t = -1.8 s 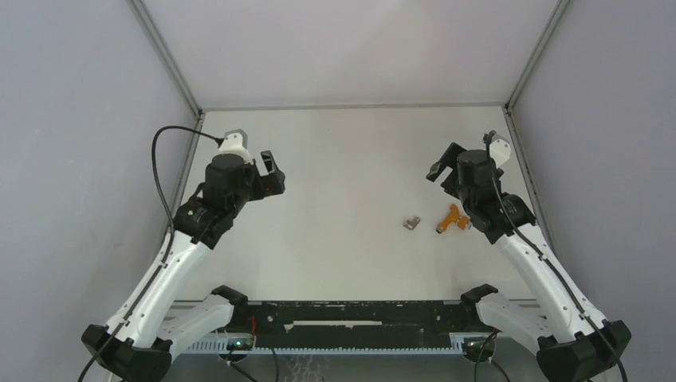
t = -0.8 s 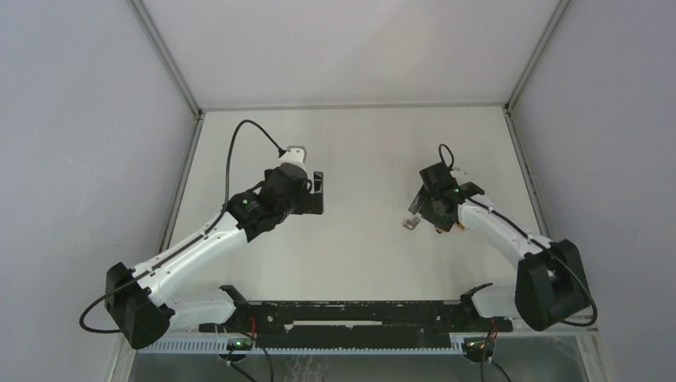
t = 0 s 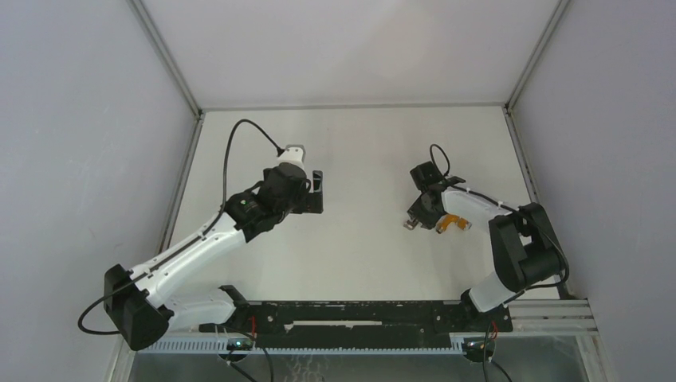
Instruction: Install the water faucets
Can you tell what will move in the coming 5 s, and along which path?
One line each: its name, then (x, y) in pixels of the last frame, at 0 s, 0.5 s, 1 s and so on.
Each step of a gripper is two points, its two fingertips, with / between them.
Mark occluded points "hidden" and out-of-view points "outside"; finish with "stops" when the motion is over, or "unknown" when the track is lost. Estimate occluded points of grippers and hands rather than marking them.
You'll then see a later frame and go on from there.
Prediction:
small silver metal pipe fitting: (412, 223) (408, 221) (392, 212) hidden hidden hidden (394, 214) stops
robot's left gripper: (289, 194)/(321, 196) (289, 193)/(320, 195) (268, 184)/(300, 182) (232, 192)/(259, 176) (235, 192)/(261, 177) (235, 192)/(262, 177) (247, 193)/(276, 181) (332, 194)/(362, 197) (382, 197)/(407, 203) (390, 214)/(401, 217) (390, 216)/(398, 219)
robot's right gripper: (414, 218)/(423, 225) (414, 220)/(414, 220) (399, 202)/(399, 202) (405, 199)/(405, 199) (400, 207)/(403, 205) (390, 211)/(398, 206) (386, 197)/(405, 196) (441, 169)/(467, 184) (453, 173)/(478, 190) stops

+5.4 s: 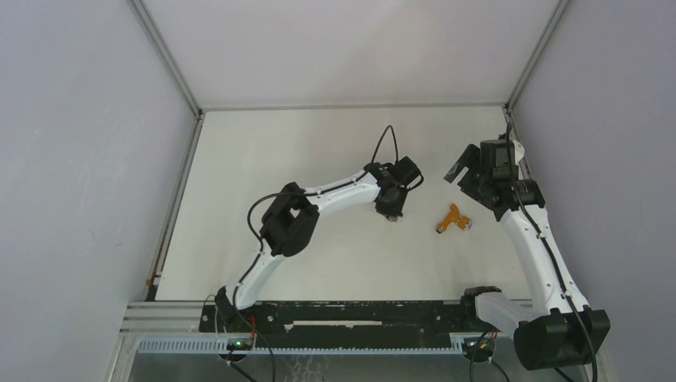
small silver metal pipe fitting: (393, 214) hidden hidden hidden hidden hidden (349, 195) (349, 195) hidden hidden (349, 195)
orange faucet with chrome knob: (453, 219) (453, 219) (453, 219) (453, 219) (453, 219) (452, 219) (445, 218) (418, 206) (394, 192) stops
robot's left gripper: (393, 218)/(393, 218) (355, 194)/(358, 195) (343, 200)/(347, 201) (344, 200)/(350, 202) (342, 201)/(357, 205) (333, 195)/(353, 200) (320, 188)/(341, 192) (324, 190)/(345, 194) (355, 197)/(376, 200) (373, 200)/(387, 200) (383, 199)/(385, 199)
robot's right gripper: (450, 176)/(475, 192) (445, 176)/(469, 192) (440, 176)/(464, 191) (439, 176)/(464, 191) (441, 181)/(466, 196) (437, 210)/(458, 225) (439, 220)/(444, 224) (412, 206)/(414, 208) (383, 194)/(384, 197) stops

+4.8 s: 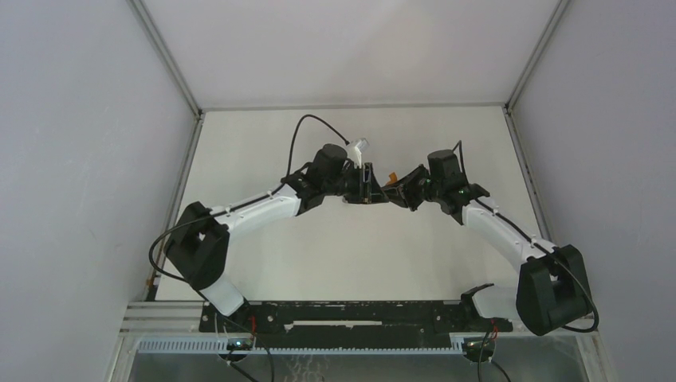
orange faucet with chrome knob: (391, 188) (392, 193) (370, 192) (361, 225) (360, 229) (362, 229) (408, 197) (434, 200) stops
robot's left gripper: (380, 199)/(389, 199) (381, 199)/(382, 199) (353, 198)/(355, 201) (342, 225)/(342, 230) (341, 227)/(341, 232) (343, 227)/(343, 232) (333, 193)/(348, 214) (331, 187)/(355, 190) (341, 184)/(360, 190) (341, 196)/(354, 201) (347, 199)/(349, 199)
robot's right gripper: (381, 192)/(382, 195) (385, 176)/(394, 196) (401, 176)/(407, 184) (376, 213)/(378, 203) (360, 235)/(359, 225) (351, 232)/(351, 228) (389, 192)/(392, 193) (433, 195)/(438, 199) stops

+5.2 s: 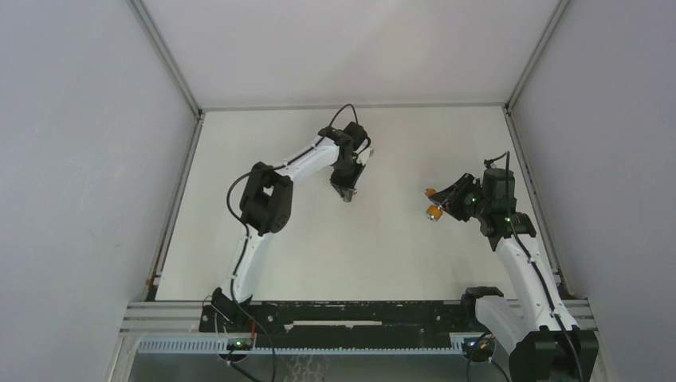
small silver metal pipe fitting: (349, 195) hidden hidden hidden hidden (352, 202) (352, 202) (352, 202) (353, 199) (352, 187) (343, 177)
orange faucet with chrome knob: (434, 204) (434, 204) (434, 204) (434, 204) (434, 204) (434, 204) (434, 204) (433, 204) (431, 203) (415, 200) (388, 200)
robot's left gripper: (348, 198)/(348, 199) (345, 203)/(347, 204) (350, 203)/(354, 204) (347, 204)/(358, 206) (339, 203)/(365, 210) (344, 198)/(370, 204) (343, 203)/(359, 206) (347, 203)/(357, 205) (349, 204)/(354, 205) (351, 176)/(356, 176) (346, 190)/(348, 189)
robot's right gripper: (431, 198)/(436, 202) (431, 198)/(436, 202) (431, 198)/(435, 202) (431, 197)/(436, 202) (431, 197)/(436, 202) (430, 198)/(435, 202) (430, 198)/(435, 202) (430, 198)/(435, 202) (430, 198)/(435, 203) (405, 195)/(411, 195) (373, 205)/(378, 199)

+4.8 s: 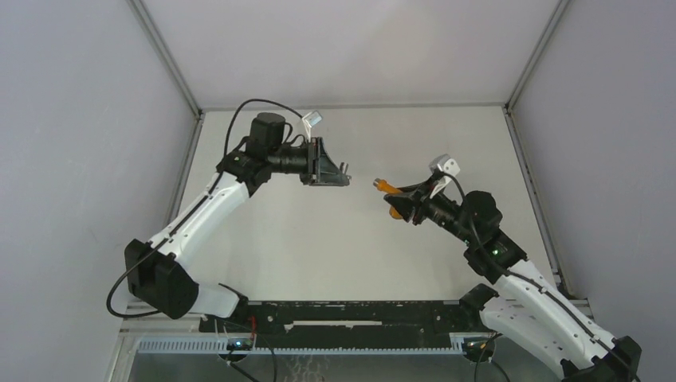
small silver metal pipe fitting: (344, 173) (341, 185) (329, 192) (320, 201) stops
orange faucet with chrome knob: (393, 197) (378, 205) (400, 196) (409, 196) (413, 197) (413, 199) (412, 199) (398, 197) (393, 203) stops
robot's left gripper: (346, 182)/(348, 181) (343, 195)/(344, 193) (330, 203)/(335, 201) (317, 207)/(322, 208) (317, 206)/(322, 207) (312, 207)/(329, 208) (302, 186)/(321, 187) (343, 183)/(353, 190) (364, 182)/(368, 187) (375, 192)/(378, 195) (378, 195)/(379, 196)
robot's right gripper: (385, 195)/(391, 191) (372, 208)/(377, 200) (395, 195)/(402, 191) (409, 190)/(417, 189) (409, 193)/(416, 192) (410, 194)/(417, 194) (407, 195)/(413, 195) (390, 193)/(391, 192) (384, 201)/(384, 199) stops

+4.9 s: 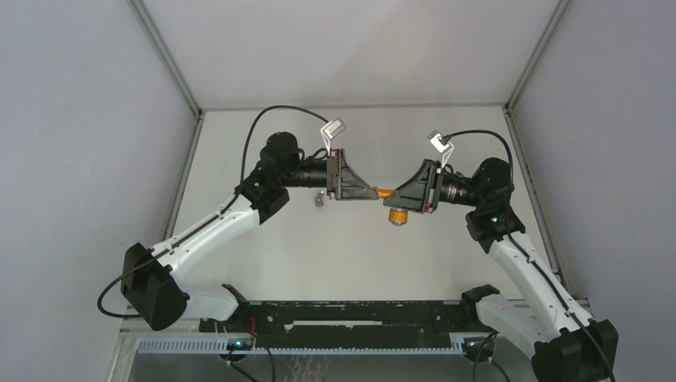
orange faucet with chrome knob: (393, 203) (397, 196) (388, 199) (375, 213) (369, 226) (367, 226) (365, 226) (364, 224) (391, 171) (379, 191) (377, 201)
robot's left gripper: (377, 195)/(379, 196) (381, 186)/(381, 186) (368, 191)/(369, 187) (357, 205)/(359, 200) (351, 218)/(353, 214) (351, 218)/(353, 213) (352, 216)/(354, 211) (348, 211)/(355, 194) (315, 158)/(325, 158) (330, 176)/(344, 189) (351, 180)/(362, 197)
robot's right gripper: (383, 200)/(383, 197) (389, 200)/(391, 190) (404, 206)/(419, 183) (387, 231)/(404, 194) (387, 225)/(394, 197) (375, 228)/(377, 209) (368, 221)/(369, 214) (370, 220)/(372, 215) (389, 179)/(394, 174) (380, 204)/(380, 202) (379, 215)/(379, 213)

